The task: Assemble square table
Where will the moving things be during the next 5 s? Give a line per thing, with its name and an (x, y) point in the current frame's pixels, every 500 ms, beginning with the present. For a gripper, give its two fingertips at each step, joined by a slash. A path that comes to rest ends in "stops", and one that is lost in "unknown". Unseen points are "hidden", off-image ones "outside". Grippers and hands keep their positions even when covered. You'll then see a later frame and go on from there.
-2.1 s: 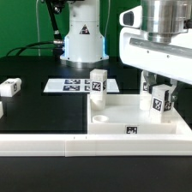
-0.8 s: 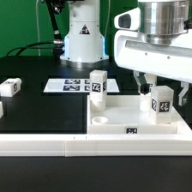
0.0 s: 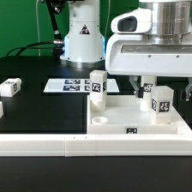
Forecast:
white square tabletop: (131, 116) (131, 116) (128, 116) (125, 115) (122, 114) (120, 115) stops
white table leg: (162, 105) (162, 105) (159, 105) (155, 105) (152, 105) (150, 105) stops
white table leg: (98, 90) (98, 90) (99, 89) (100, 87) stops
gripper: (144, 97)/(180, 98) (146, 99)/(181, 96) (155, 99)/(170, 97) (155, 98)/(171, 98) (147, 97)/(163, 99) (138, 95)/(163, 100) (142, 80)/(178, 84) (124, 67)/(160, 67) (113, 66)/(150, 66) (69, 66)/(103, 64) (50, 67)/(84, 66)

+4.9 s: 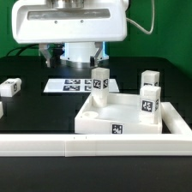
white table leg: (11, 87) (11, 87) (11, 87) (11, 87) (11, 87) (11, 87) (11, 87) (11, 87) (11, 87) (10, 87) (11, 83)
gripper: (54, 67)/(88, 66) (20, 69)/(52, 69) outside/(21, 72) outside/(8, 75) outside/(10, 79) outside/(14, 81) outside/(15, 80) outside/(19, 82) outside/(21, 86) (5, 85)/(15, 86) (5, 85)/(15, 85)

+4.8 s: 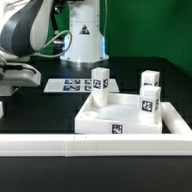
white table leg: (9, 87) (14, 77) (11, 74) (9, 70) (5, 67) (4, 68) (24, 70) (29, 71) (45, 73) (60, 75) (74, 77)
gripper: (5, 85)/(15, 86) (10, 76)/(21, 76) (9, 70)/(20, 70) (5, 72)/(17, 72) outside/(14, 69) outside/(5, 72) (23, 73)/(37, 74) (25, 74)/(39, 75) (40, 77)/(55, 77) (56, 78)/(71, 79) (70, 79)/(86, 80)

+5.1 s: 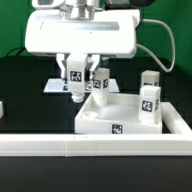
white table leg: (77, 77) (80, 79) (79, 76) (83, 77) (89, 87) (91, 93) (91, 97) stops
gripper: (70, 80)/(85, 81) (76, 81)/(92, 82) (71, 78)/(87, 79) (75, 79)/(90, 80) (82, 88)/(97, 89) (84, 94)/(99, 96) (84, 99)/(98, 100) (83, 99)/(98, 101) (81, 101)/(101, 102) (75, 100)/(108, 103) (73, 77)/(108, 77)

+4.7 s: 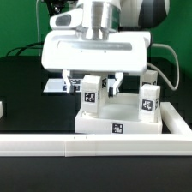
white square tabletop: (120, 114) (120, 114) (120, 114) (120, 114) (120, 114) (120, 114) (120, 114) (120, 114) (121, 114) (124, 114) (126, 113)
white table leg: (149, 104) (149, 104) (149, 104) (149, 104) (149, 104) (149, 104) (149, 104) (150, 103) (151, 103) (154, 102) (157, 101)
white table leg: (148, 89) (148, 89) (148, 89) (148, 89) (148, 89) (148, 89) (148, 89) (148, 89) (148, 89) (146, 88) (144, 87)
white table leg: (91, 97) (91, 97) (91, 97) (91, 97) (91, 97) (91, 97) (91, 97) (88, 98) (88, 98) (94, 98) (100, 98)
gripper: (75, 93)/(108, 95) (70, 74)/(105, 74) (76, 84)/(110, 82) (73, 87)/(107, 85) (70, 88)/(105, 87) (68, 92)/(103, 92) (67, 92)/(102, 93) (80, 92)/(95, 93) (81, 92)/(95, 93) (90, 91)/(102, 95) (102, 91)/(107, 95)

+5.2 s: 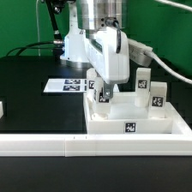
gripper: (103, 91)/(107, 96) (97, 89)/(113, 98) (90, 91)/(117, 97) (93, 92)/(127, 96) (84, 94)/(117, 93) (91, 94)/(111, 93) (94, 93)/(109, 93) (94, 93)/(109, 95) (97, 92)/(108, 96) (100, 92)/(108, 97) (92, 90)/(115, 98)

